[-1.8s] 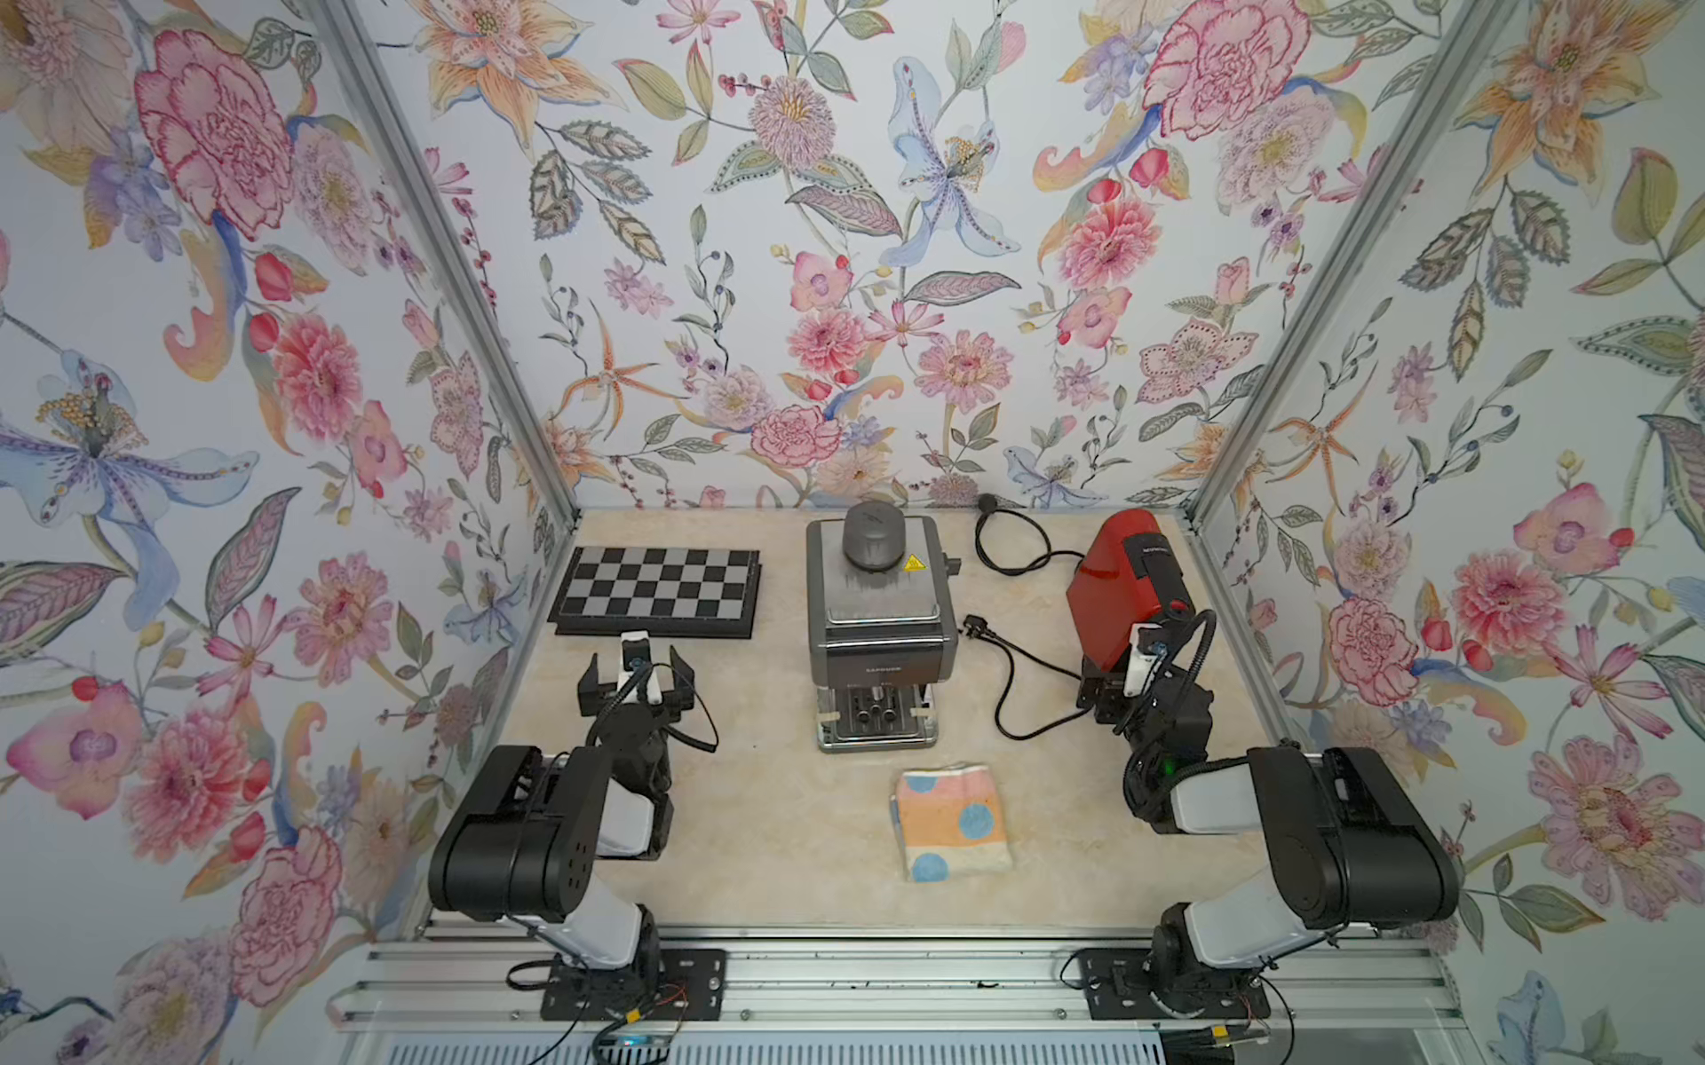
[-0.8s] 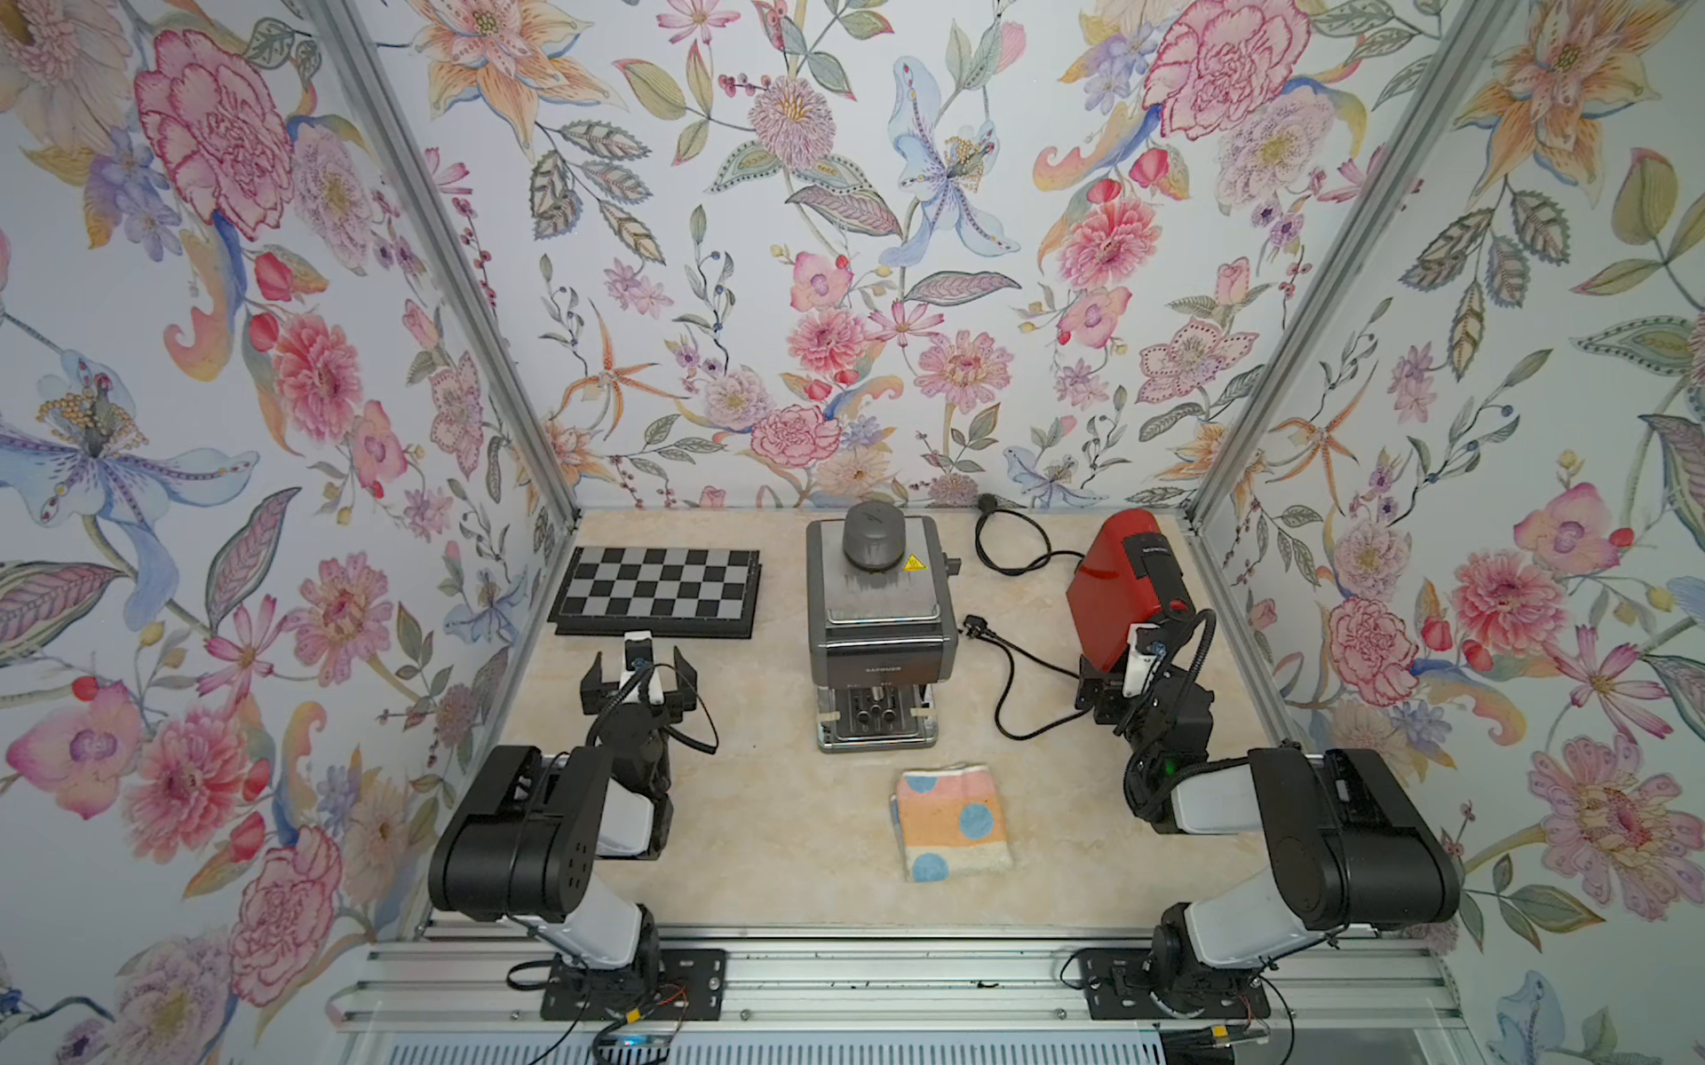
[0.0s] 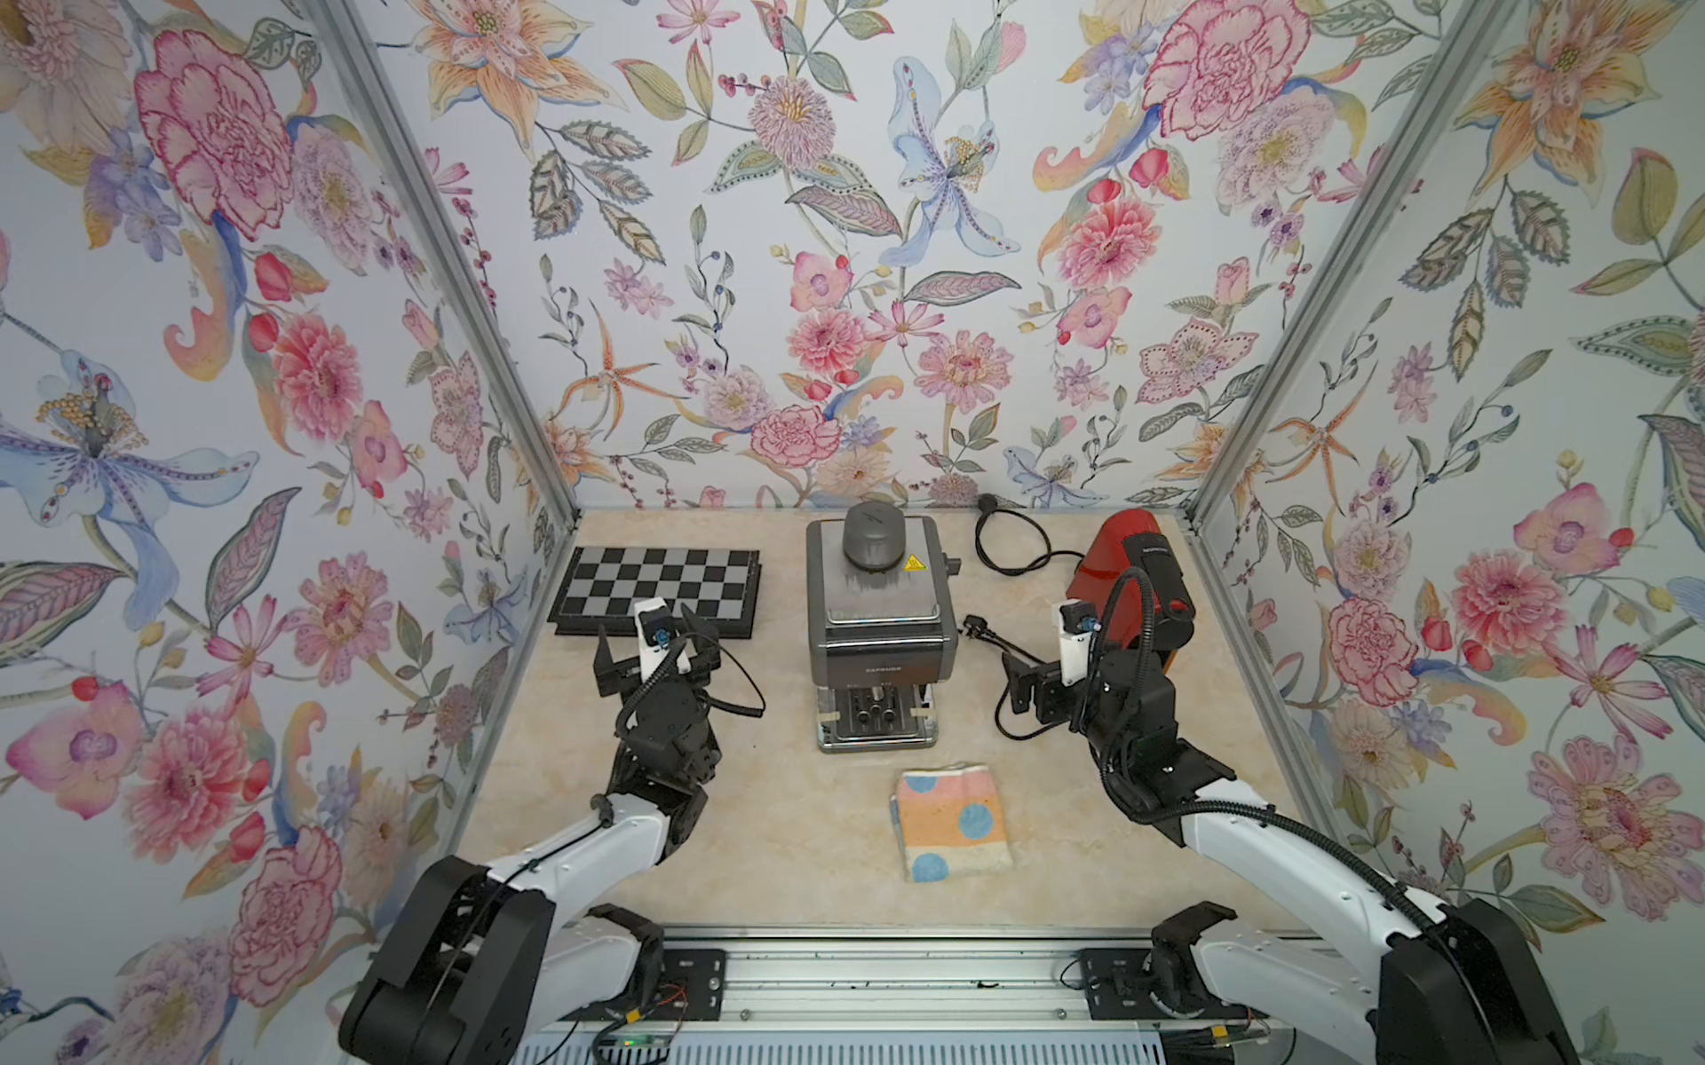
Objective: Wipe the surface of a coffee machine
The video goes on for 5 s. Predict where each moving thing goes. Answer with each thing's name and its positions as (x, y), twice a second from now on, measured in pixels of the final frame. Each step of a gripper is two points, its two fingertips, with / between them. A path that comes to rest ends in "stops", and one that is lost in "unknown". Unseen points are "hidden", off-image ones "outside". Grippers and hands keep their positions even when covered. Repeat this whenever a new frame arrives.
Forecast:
pastel patterned cloth: (951, 823) (951, 823) (951, 823) (951, 823) (953, 813) (955, 808) (947, 810) (937, 815) (972, 791) (991, 639) (982, 620)
robot's left gripper: (605, 629)/(681, 608) (659, 657)/(740, 649) (715, 684)/(792, 691) (749, 698)/(824, 711) (753, 675)/(833, 682) (798, 699)/(876, 720) (702, 645)/(789, 638) (669, 618)/(761, 607) (696, 565)/(789, 562) (782, 523)/(864, 537) (804, 529)/(878, 541)
robot's right gripper: (1007, 654)/(1074, 637) (961, 760)/(1020, 746) (947, 812)/(1007, 799) (953, 822)/(988, 814) (969, 821)/(973, 820) (965, 798)/(1015, 787) (929, 826)/(981, 801) (924, 826)/(938, 819) (979, 810)/(985, 808) (995, 660)/(1000, 660) (965, 604)/(969, 604)

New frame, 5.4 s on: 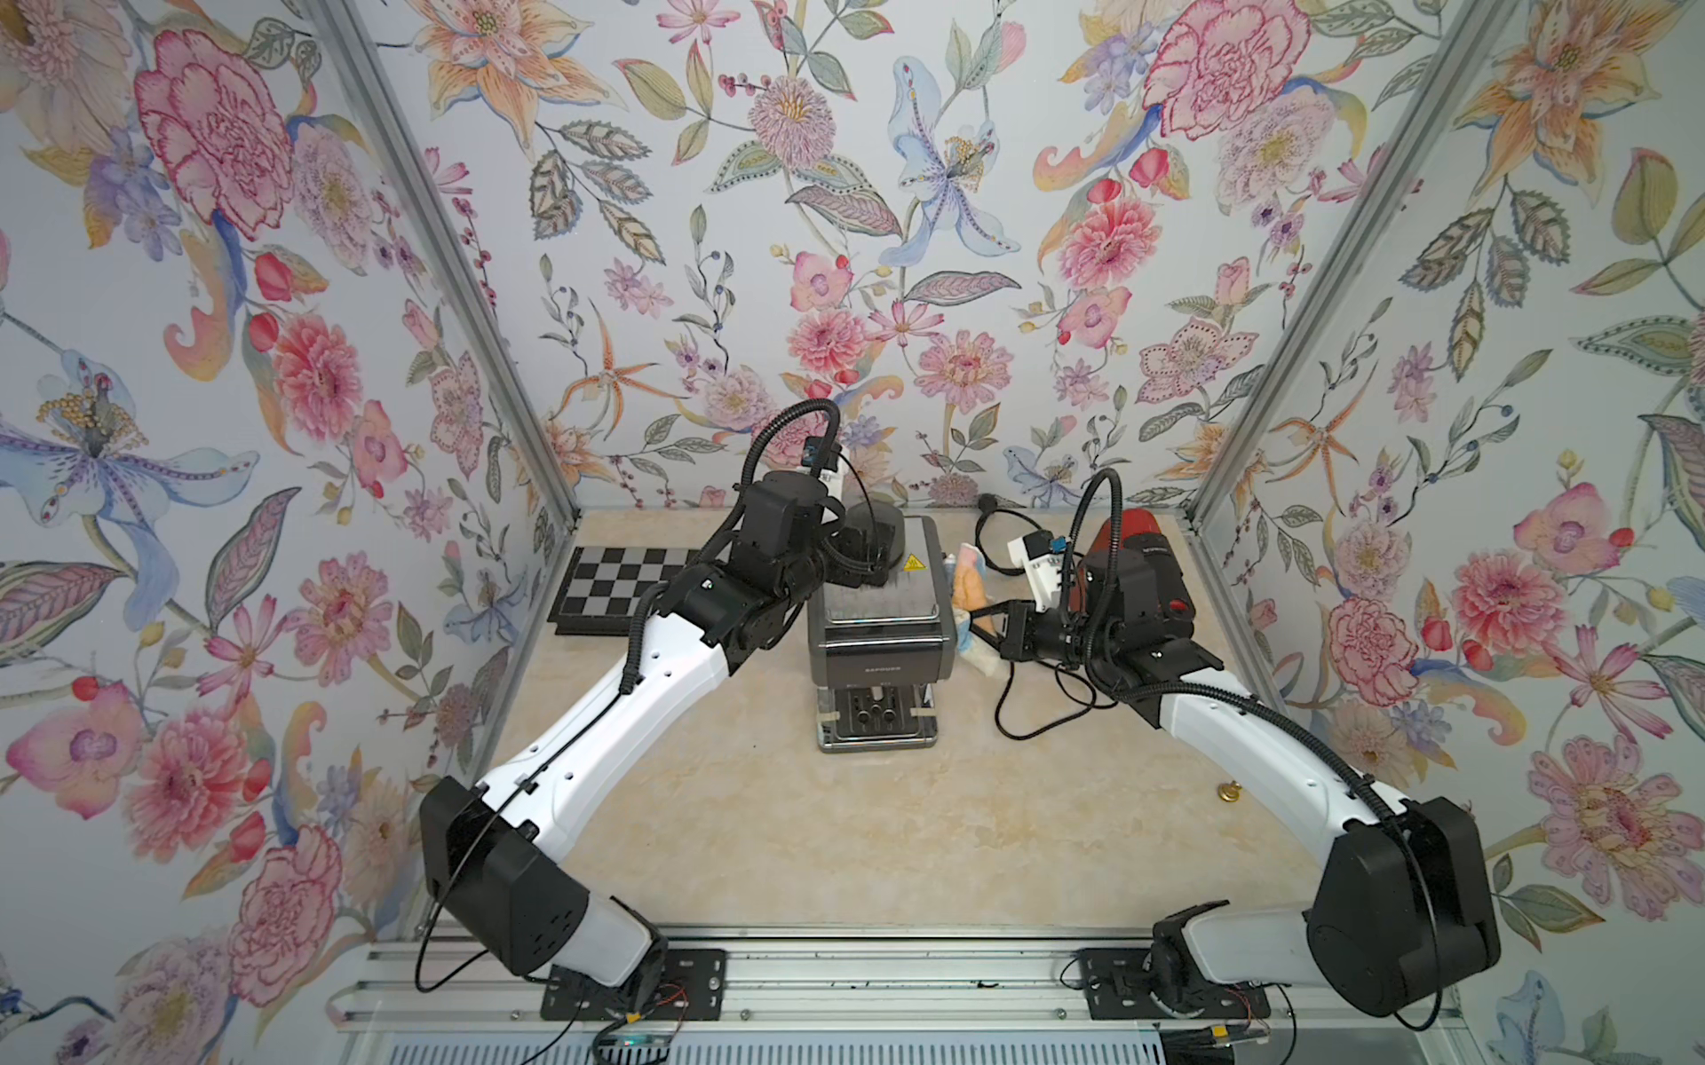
pastel patterned cloth: (975, 604) (980, 602) (968, 599) (946, 640) (936, 665) (938, 649) (942, 568) (947, 546) (934, 603) (924, 648) (920, 667)
silver coffee machine: (879, 626) (879, 626) (872, 627) (857, 633) (848, 637) stops
robot's left gripper: (817, 518)/(890, 530) (840, 517)/(906, 529) (851, 521)/(904, 533) (837, 520)/(885, 539) (844, 524)/(890, 548) (839, 526)/(885, 550) stops
robot's right gripper: (963, 619)/(966, 619) (969, 610)/(973, 610) (966, 602)/(970, 601) (924, 654)/(927, 654) (926, 666)/(929, 665) (922, 666)/(925, 665) (931, 576)/(934, 576) (939, 541)/(942, 542) (920, 610)/(923, 611) (911, 651)/(915, 652) (904, 687)/(908, 687)

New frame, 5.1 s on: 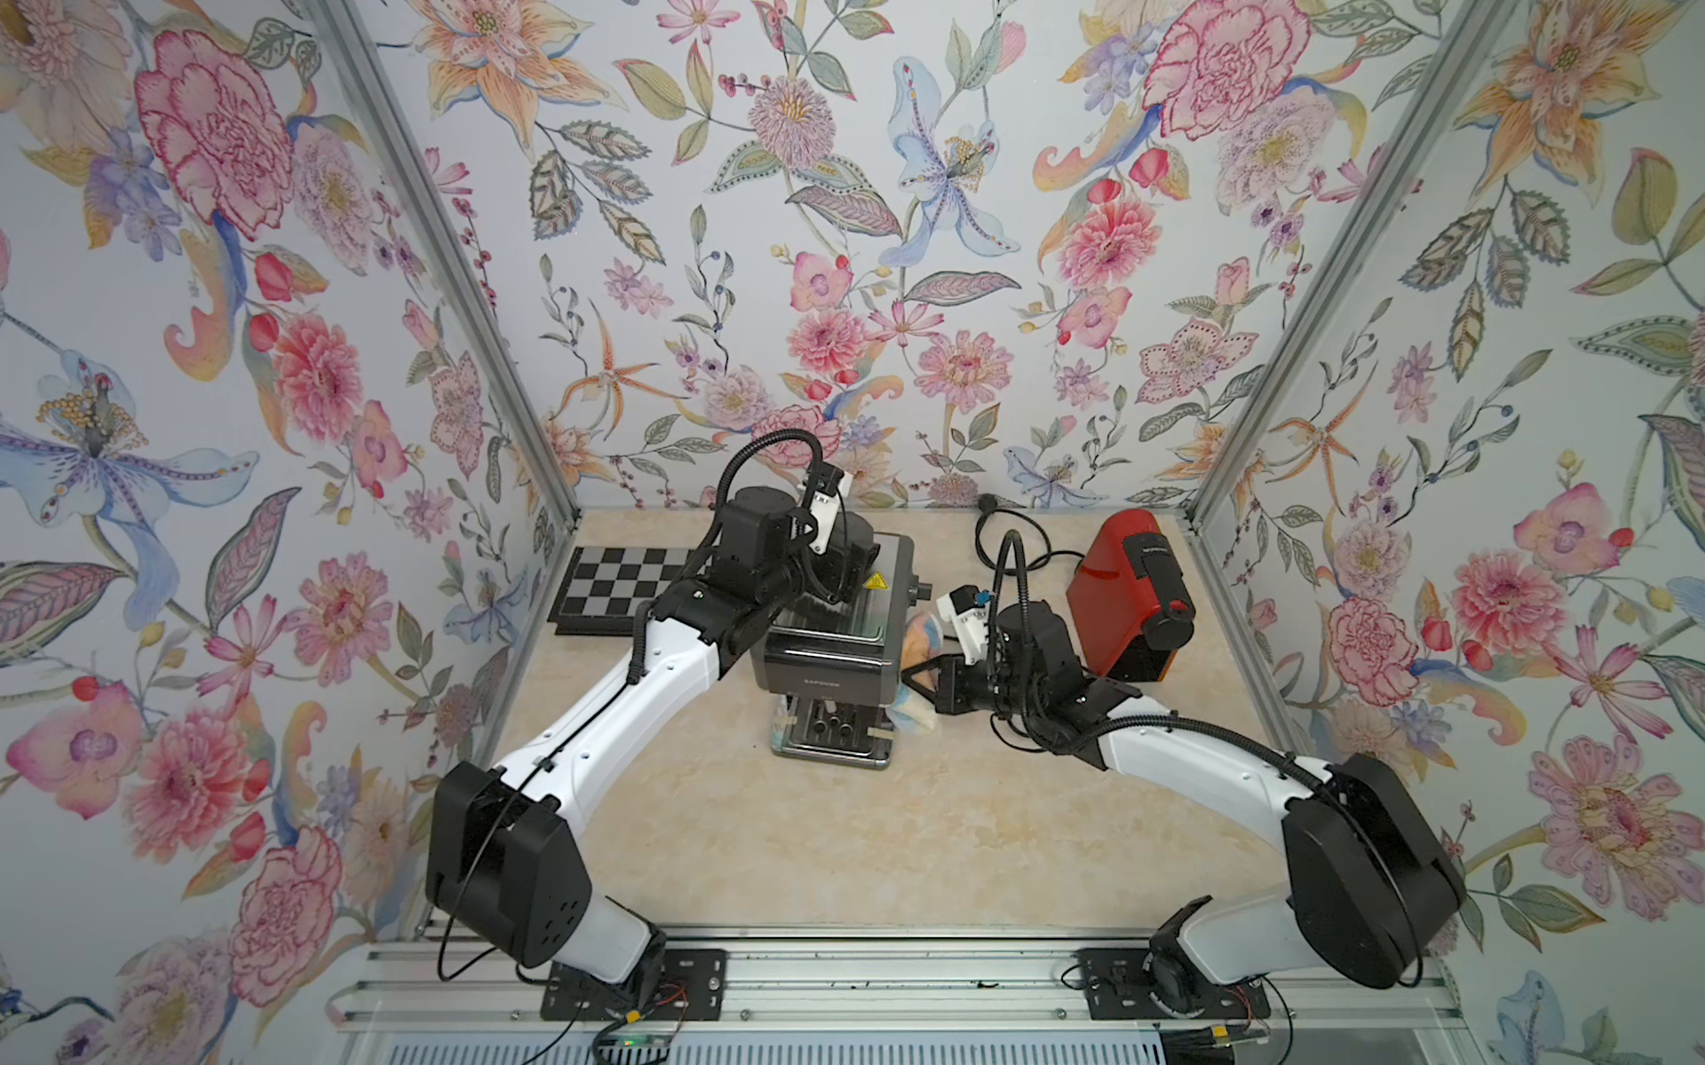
pastel patterned cloth: (919, 671) (920, 672) (922, 660) (924, 658) (919, 684) (899, 706) (878, 727) (858, 748) (890, 703) (928, 671) (920, 681)
robot's left gripper: (829, 528)/(877, 550) (829, 528)/(877, 550) (829, 528)/(877, 550) (829, 528)/(877, 550) (830, 529)/(878, 551) (830, 529)/(878, 551) (829, 529)/(877, 551) (829, 529)/(876, 551) (827, 530)/(875, 550) (824, 528)/(873, 546) (822, 490)/(875, 505)
robot's right gripper: (903, 677)/(907, 677) (913, 688)/(918, 687) (909, 671)/(913, 669) (912, 663)/(916, 663) (907, 684)/(911, 684) (868, 763)/(872, 762) (867, 759)/(871, 757) (856, 731)/(860, 730) (897, 687)/(901, 687) (922, 677)/(926, 677) (955, 690)/(959, 689)

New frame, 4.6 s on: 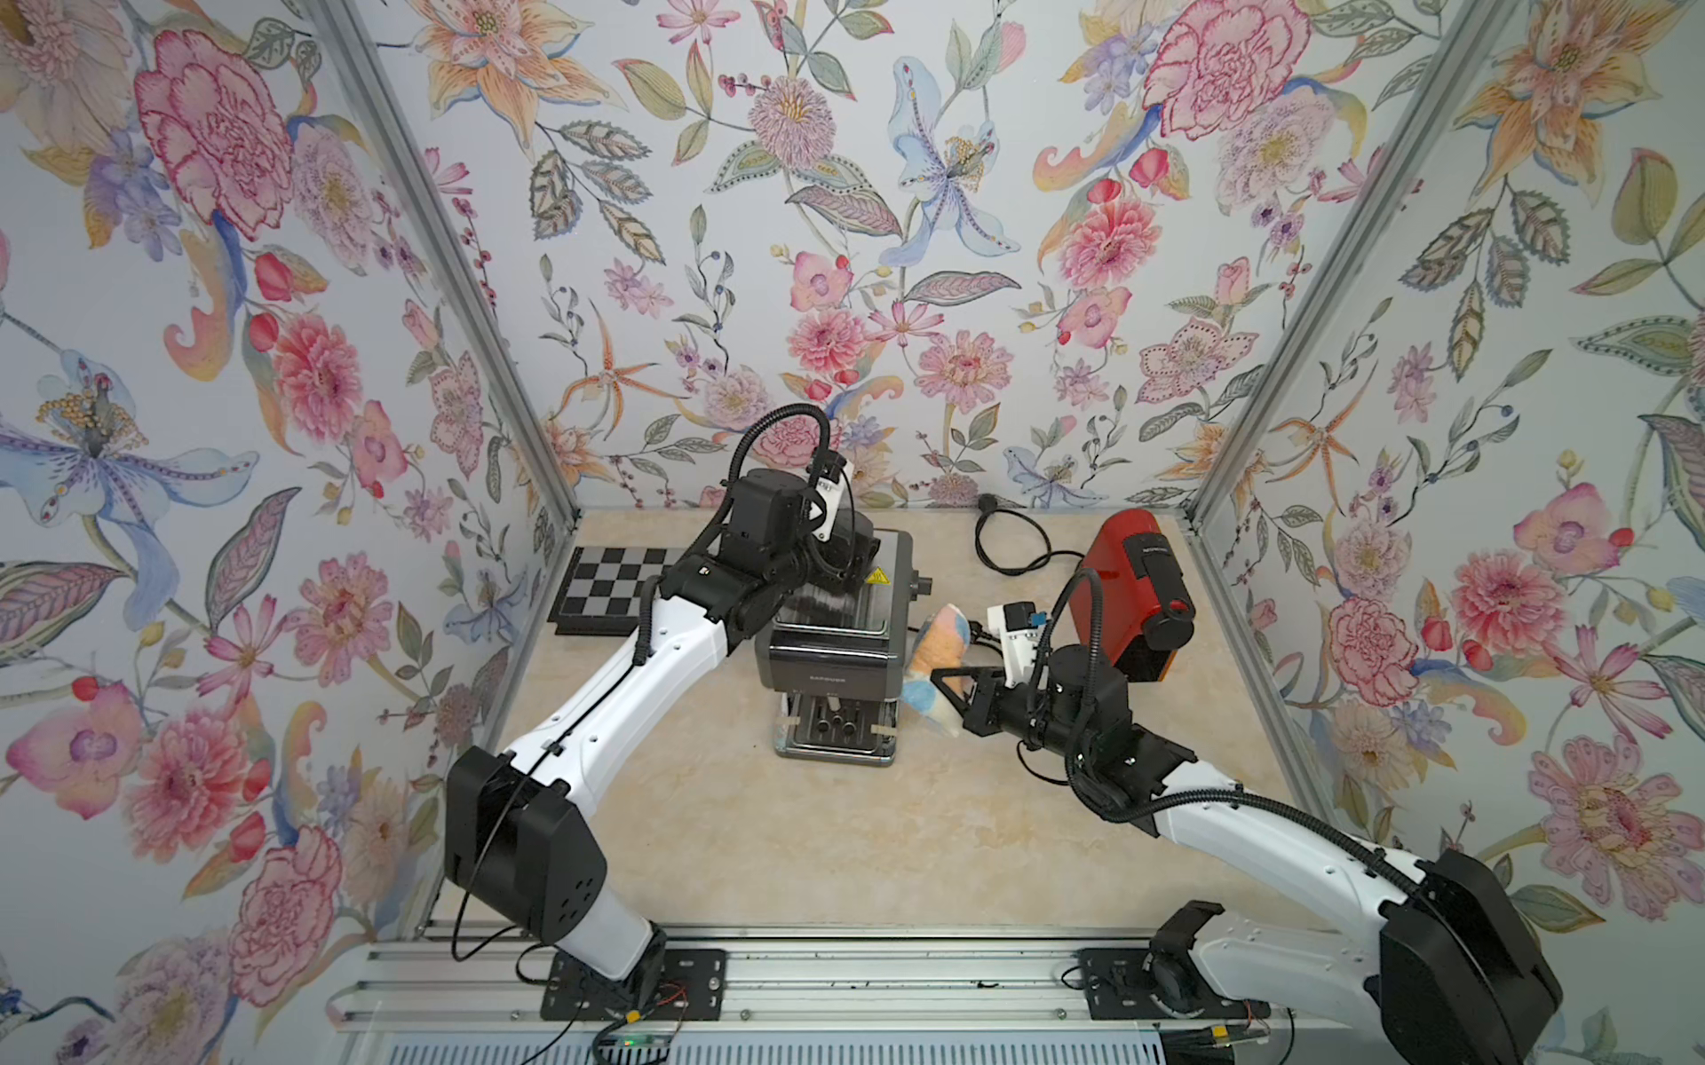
pastel patterned cloth: (935, 666) (916, 685) (896, 704) (886, 704) (878, 699) (914, 679) (970, 650) (985, 656) (999, 670) (1004, 674) (1011, 637)
silver coffee machine: (839, 636) (838, 636) (837, 636) (845, 634) (856, 632) (873, 627) (892, 623) stops
robot's left gripper: (826, 526)/(875, 543) (819, 479)/(872, 493) (770, 460)/(816, 460) (827, 459)/(843, 459) (833, 494)/(833, 492) (817, 519)/(829, 519) (835, 527)/(863, 529) (839, 536)/(877, 538) (864, 507)/(915, 521) (864, 527)/(913, 543) (866, 527)/(914, 544)
robot's right gripper: (933, 674)/(937, 674) (953, 695)/(957, 694) (898, 720)/(902, 717) (866, 710)/(871, 707) (871, 688)/(875, 686) (896, 679)/(900, 677) (954, 646)/(957, 646) (971, 650)/(974, 650) (986, 677)/(989, 677) (996, 674)/(999, 674) (999, 645)/(1003, 644)

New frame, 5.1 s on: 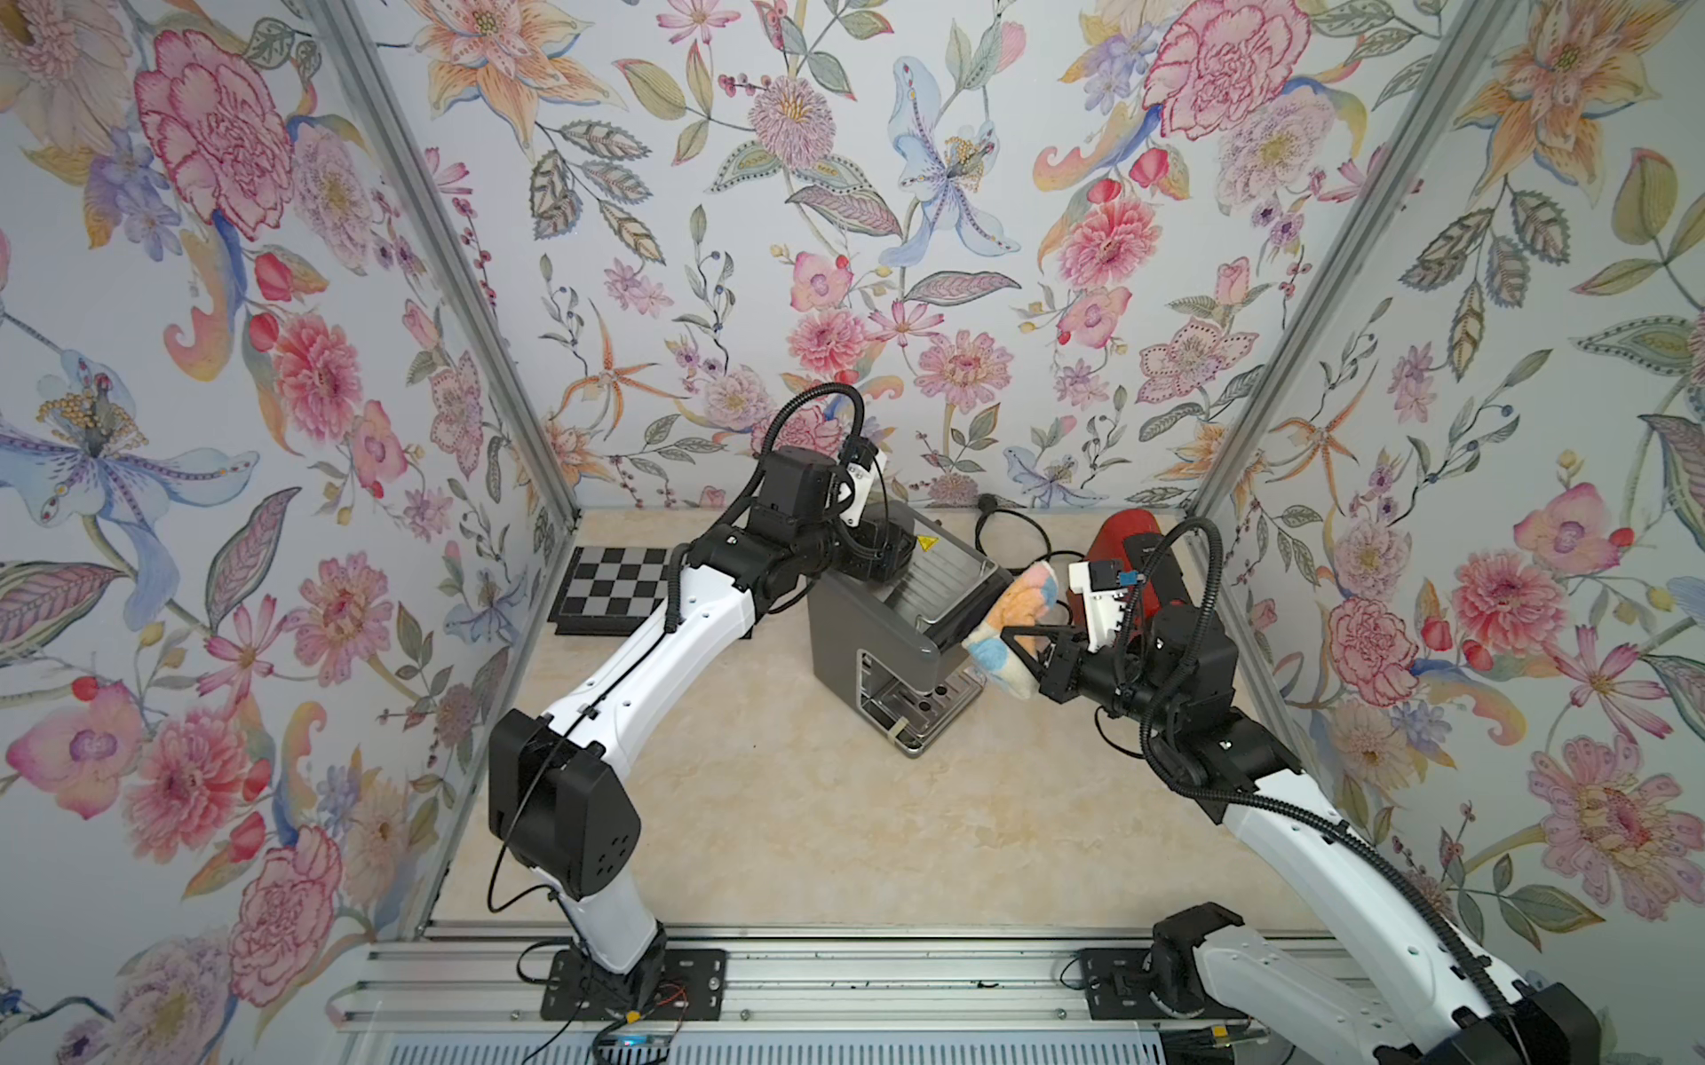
pastel patterned cloth: (1012, 628) (959, 658) (999, 620) (951, 666) (985, 606) (977, 599) (1003, 619) (943, 712) (979, 684) (959, 652) (945, 662)
robot's right gripper: (1004, 632)/(1008, 631) (948, 662)/(952, 660) (989, 626)/(994, 625) (939, 673)/(943, 670) (998, 602)/(1003, 600) (927, 639)/(932, 635) (1001, 624)/(1006, 622) (946, 724)/(950, 721) (978, 683)/(981, 684) (944, 629)/(945, 631) (925, 638)/(927, 639)

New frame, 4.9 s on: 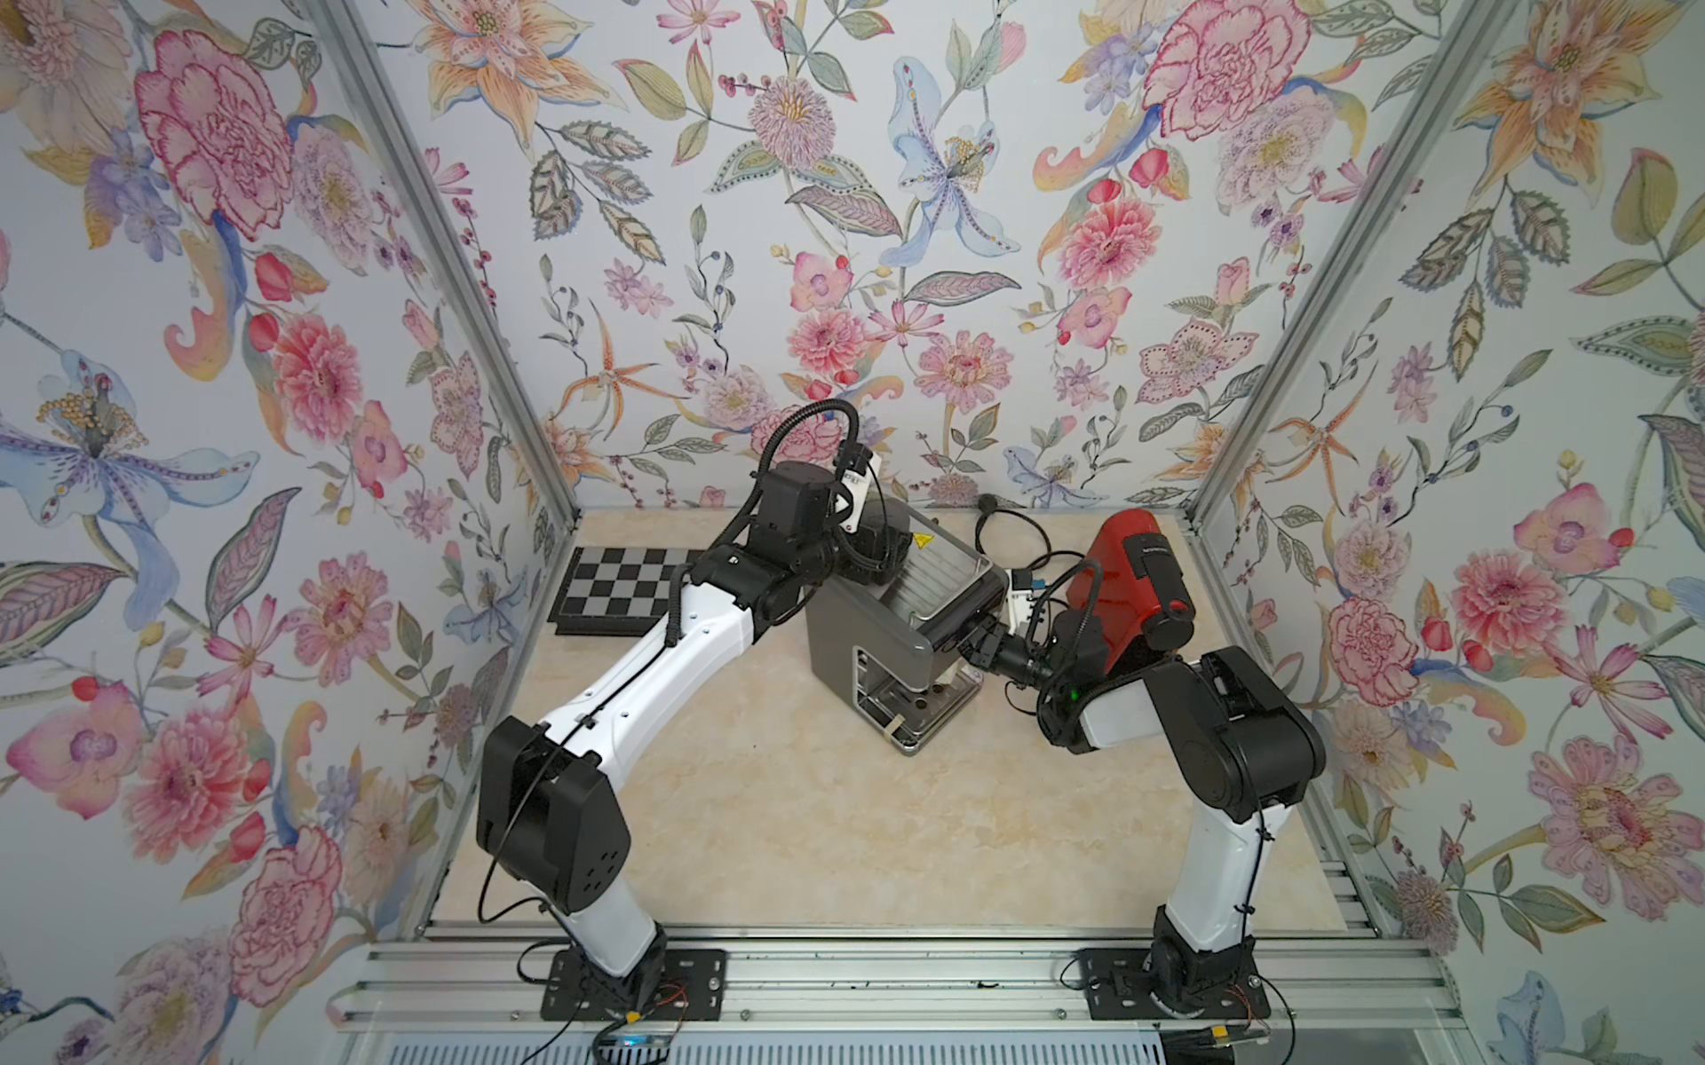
pastel patterned cloth: (951, 658) (928, 673) (924, 679) (927, 706) (895, 728) (873, 722) (873, 727) (873, 726) (875, 718) (885, 704) (892, 698)
robot's right gripper: (934, 624)/(935, 625) (923, 665)/(925, 666) (929, 662)/(931, 663) (932, 688)/(934, 688) (902, 719)/(905, 719) (875, 714)/(878, 714) (876, 712)/(879, 712) (871, 717)/(874, 717) (877, 706)/(880, 706) (894, 678)/(897, 679) (900, 662)/(902, 664)

